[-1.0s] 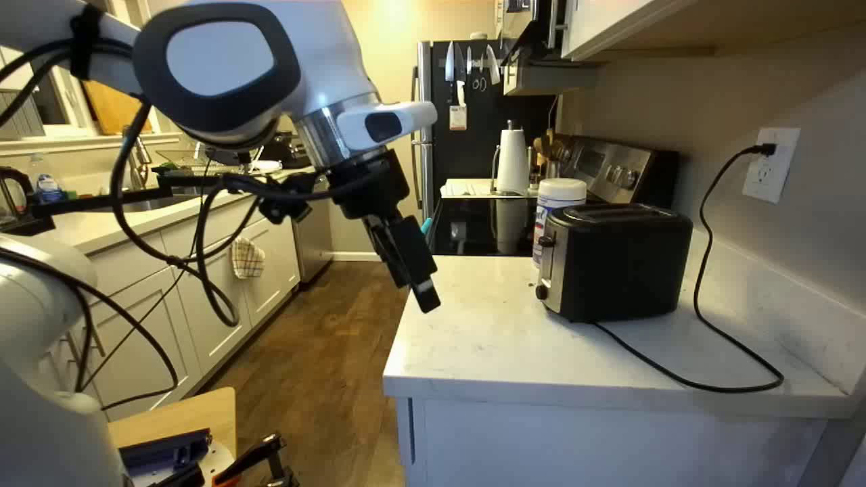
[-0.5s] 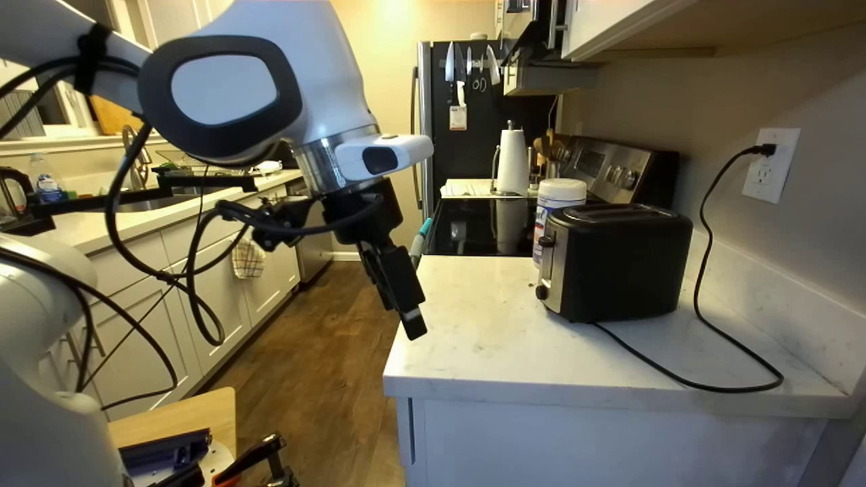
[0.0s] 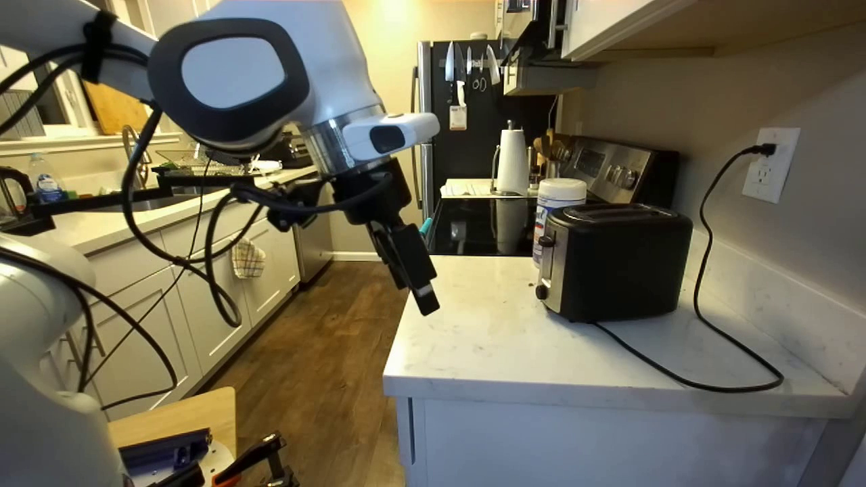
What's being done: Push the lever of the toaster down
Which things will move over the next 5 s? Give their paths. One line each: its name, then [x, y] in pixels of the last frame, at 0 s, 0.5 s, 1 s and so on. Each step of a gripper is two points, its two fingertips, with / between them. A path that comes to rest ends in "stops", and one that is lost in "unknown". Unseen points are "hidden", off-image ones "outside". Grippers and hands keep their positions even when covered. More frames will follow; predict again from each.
gripper: [430, 311]/[408, 288] [466, 248]/[444, 229] [508, 208]/[485, 193] [533, 173]/[510, 160] [538, 170]/[515, 158] [538, 187]/[516, 174] [539, 215]/[529, 208] [546, 214]/[546, 214] [546, 227]/[546, 226] [547, 236]/[547, 235] [548, 241]/[548, 240]

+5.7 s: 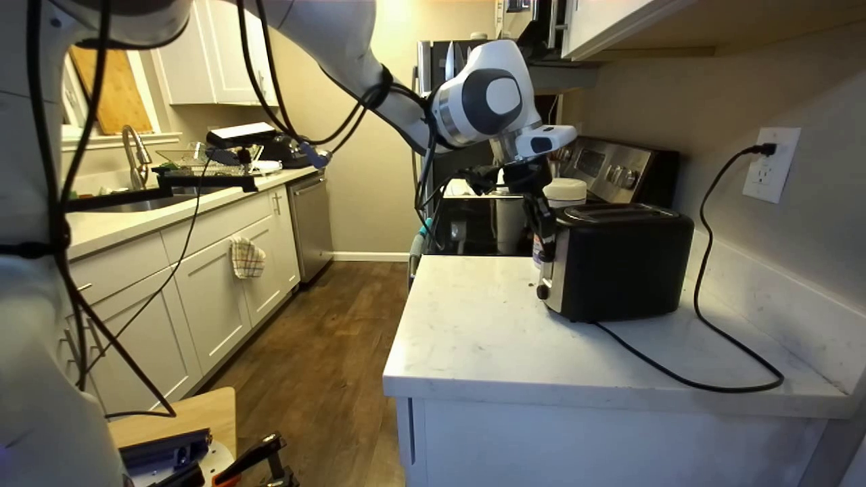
black toaster lever: [547, 252] [545, 263] [544, 273] [544, 275] [544, 271] [545, 261] [545, 250] [544, 271] stops
gripper: [551, 253]/[551, 253] [551, 260]/[550, 260] [549, 272]/[549, 272] [549, 272]/[549, 272] [549, 270]/[549, 270] [542, 242]/[542, 241] [540, 249]/[540, 249] [538, 272]/[538, 272] [539, 275]/[539, 275] [551, 237]/[550, 236] [510, 214]/[510, 214]

